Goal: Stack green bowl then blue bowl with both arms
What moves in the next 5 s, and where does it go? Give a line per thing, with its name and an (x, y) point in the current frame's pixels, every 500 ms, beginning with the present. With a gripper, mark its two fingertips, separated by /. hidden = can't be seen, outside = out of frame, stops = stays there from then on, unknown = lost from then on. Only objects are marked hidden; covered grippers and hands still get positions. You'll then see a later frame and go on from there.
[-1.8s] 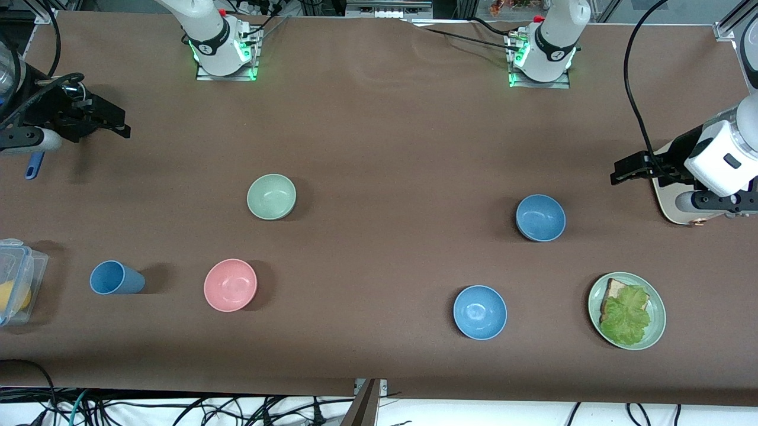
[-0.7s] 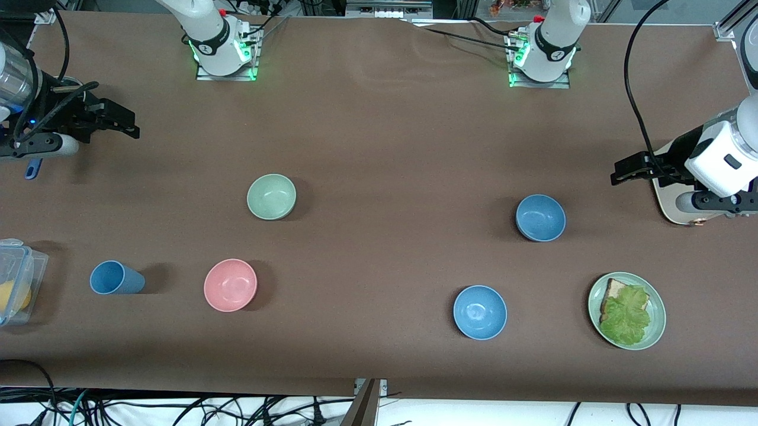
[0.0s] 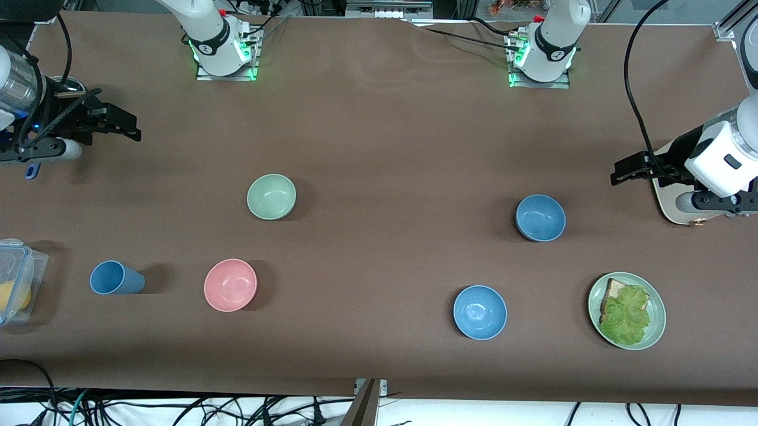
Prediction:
robot's right gripper: (93, 141)/(137, 137) (98, 144)/(142, 140) (99, 145)/(142, 141) (99, 145)/(143, 141) (100, 146)/(143, 142) (101, 148)/(144, 144) (104, 152)/(147, 148) stops

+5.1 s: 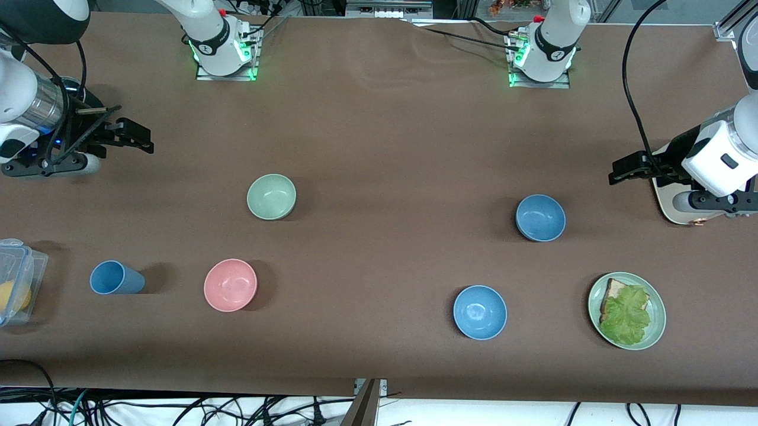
green bowl: (271, 196) (271, 196) (271, 196) (271, 196) (271, 196) (271, 196) (280, 199) (362, 199) (405, 200) stops
robot's left gripper: (610, 181)/(653, 183) (610, 181)/(653, 183) (609, 181)/(653, 183) (609, 181)/(653, 183) (609, 181)/(653, 183) (609, 185)/(651, 186) (605, 187)/(647, 188) (606, 187)/(649, 188) (608, 186)/(651, 188) (588, 196)/(627, 196) (570, 216)/(604, 219)
robot's right gripper: (107, 153)/(150, 149) (105, 154)/(149, 150) (110, 160)/(153, 156) (194, 203)/(229, 200) (224, 197)/(255, 195) (239, 196)/(256, 195) (256, 200)/(257, 200) (346, 196)/(348, 196) (380, 198)/(384, 199) (303, 217)/(332, 221) (149, 181)/(185, 181)

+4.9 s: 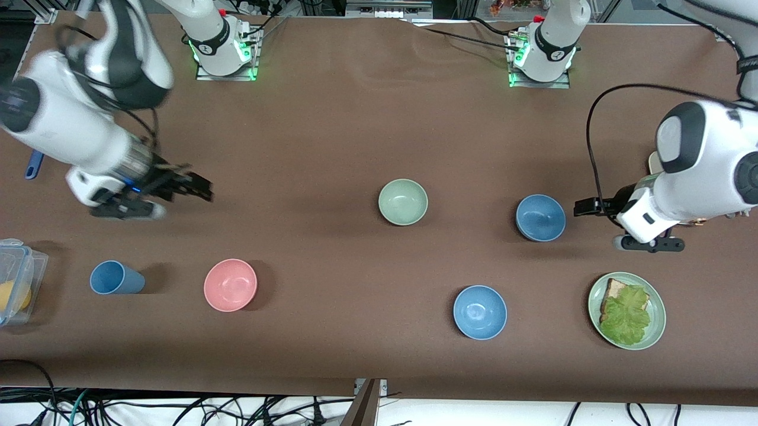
blue bowl: (540, 218) (540, 218) (540, 218) (540, 218) (537, 223) (520, 224) (451, 203) (409, 191) (403, 196) stops
robot's left gripper: (575, 213)/(610, 214) (561, 222)/(593, 224) (552, 225)/(582, 227) (548, 223)/(571, 224) (555, 224)/(556, 224) (538, 228)/(540, 228) (466, 210)/(467, 210) (425, 198)/(427, 198) (424, 198)/(426, 198) (422, 202)/(432, 204) (430, 216)/(461, 223)
robot's right gripper: (175, 198)/(210, 198) (137, 172)/(174, 172) stops

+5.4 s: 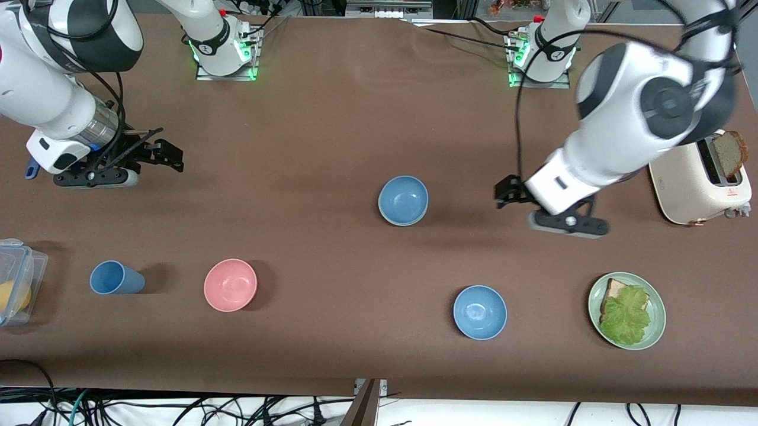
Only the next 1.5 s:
robot's left gripper: (496, 205)/(537, 212) (589, 181)/(633, 186) (607, 170)/(653, 173) (608, 172)/(653, 175)
robot's right gripper: (140, 169)/(179, 168) (127, 166)/(166, 166) stops

